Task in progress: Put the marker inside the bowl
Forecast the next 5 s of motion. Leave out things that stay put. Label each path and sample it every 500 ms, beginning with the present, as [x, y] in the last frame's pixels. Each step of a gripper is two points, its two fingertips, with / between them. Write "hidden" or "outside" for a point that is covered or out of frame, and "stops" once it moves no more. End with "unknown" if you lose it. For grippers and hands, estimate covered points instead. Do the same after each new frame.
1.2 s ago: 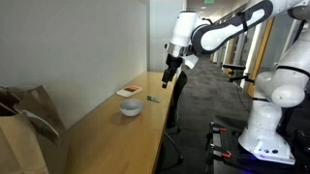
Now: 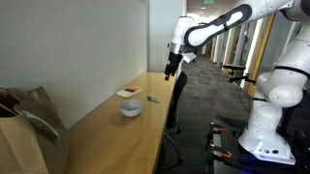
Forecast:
marker with green cap: [153, 99] [153, 99] [153, 99] [153, 99] [153, 99] [153, 99] [153, 99] [153, 99] [153, 99] [154, 94] [157, 89]
gripper: [172, 76]/[166, 80] [167, 82]/[162, 85] [162, 91]/[159, 95] [165, 92]/[161, 96] [163, 96]/[160, 99] [159, 96]/[155, 99] [159, 98]/[155, 101] [158, 99]/[155, 101] [157, 100]/[156, 100] [158, 94]/[157, 95] [163, 88]/[163, 89]

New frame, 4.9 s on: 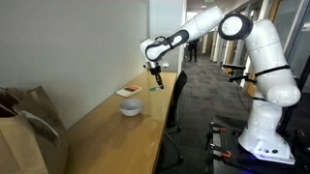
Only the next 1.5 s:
marker with green cap: [158, 88] [155, 91] [145, 98] [135, 105]
gripper: [162, 88]/[162, 89] [159, 90]/[160, 91] [150, 93]/[151, 94] [139, 93]/[140, 95]

